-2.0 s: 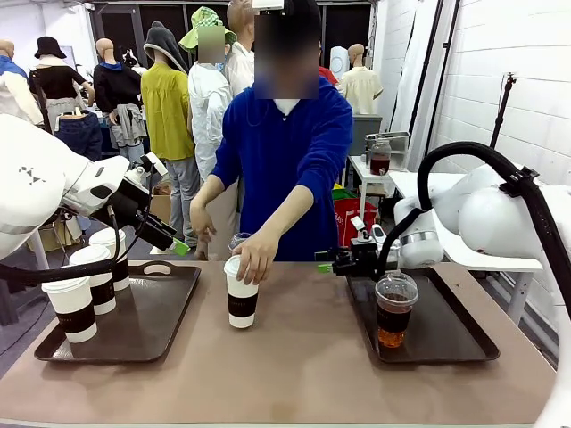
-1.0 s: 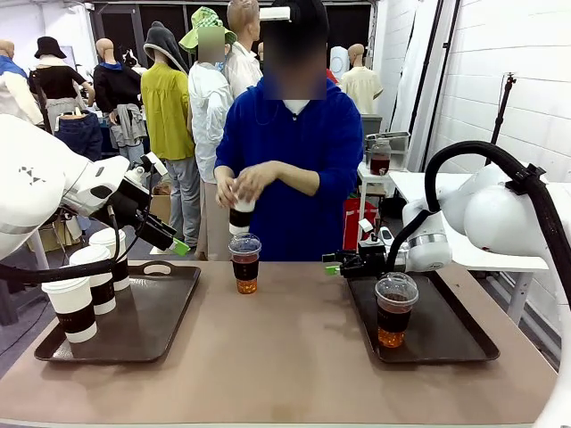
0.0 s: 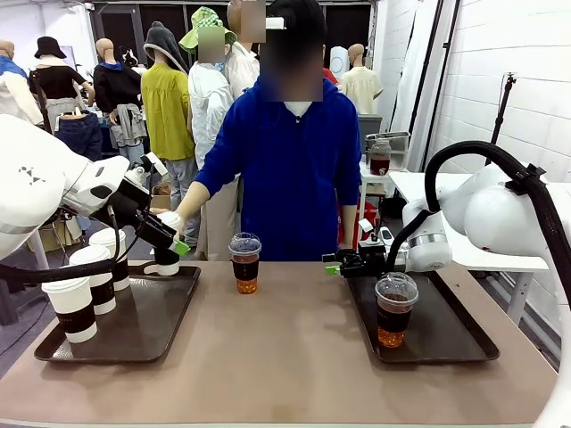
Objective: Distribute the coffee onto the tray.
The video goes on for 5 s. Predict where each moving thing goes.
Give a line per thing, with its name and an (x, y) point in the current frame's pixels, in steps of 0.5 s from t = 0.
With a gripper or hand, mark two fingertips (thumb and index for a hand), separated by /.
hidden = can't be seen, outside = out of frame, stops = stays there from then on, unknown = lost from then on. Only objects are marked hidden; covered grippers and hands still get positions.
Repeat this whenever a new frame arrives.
white paper coffee cup with black sleeve: (167, 244) (155, 265) stops
hand on the left: (177, 224)/(153, 215) (170, 239)/(149, 236) (183, 235)/(166, 223) (225, 251)/(218, 256) (234, 255)/(228, 263) (236, 252)/(232, 261) (239, 245)/(236, 255) outside outside outside outside
robot's right gripper: (322, 260)/(325, 271) (308, 258)/(311, 269) (287, 253)/(288, 265) (282, 253)/(281, 265) (282, 253)/(282, 265) (279, 254)/(278, 266) (265, 255)/(265, 268) (257, 258)/(257, 270) (252, 259)/(253, 271) (246, 261)/(247, 273) (239, 261)/(241, 273)

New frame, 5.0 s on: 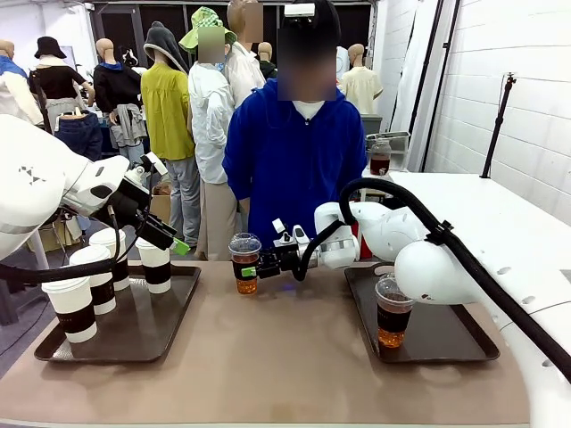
clear plastic iced coffee cup: (245, 263) (246, 262) (253, 257) (284, 238) (320, 238) (344, 248) (346, 250) (359, 251) (375, 254) (376, 264) (377, 267)
robot's right gripper: (239, 261)/(241, 273) (237, 263)/(238, 271) (240, 256)/(241, 263) (265, 233)/(268, 240) (315, 238)/(318, 245) (334, 249)/(337, 257) (335, 251)/(338, 259) (350, 251)/(353, 259) (366, 256)/(368, 264) (366, 264)/(369, 273) (367, 266)/(369, 276)

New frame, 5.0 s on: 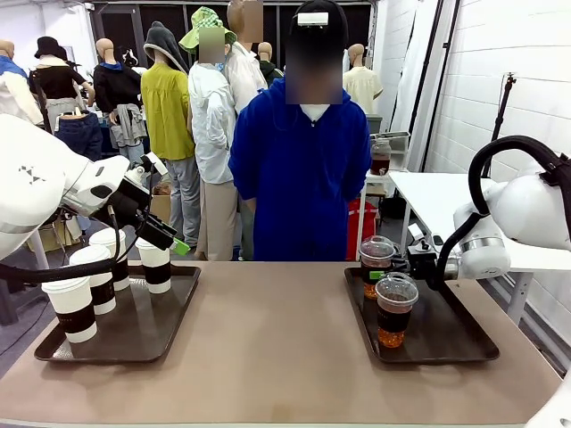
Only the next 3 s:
robot's right gripper: (367, 266)/(369, 276) (367, 266)/(369, 275) (368, 265)/(370, 277) (375, 265)/(378, 278) (391, 270)/(393, 282) (403, 272)/(404, 284) (403, 272)/(404, 284)

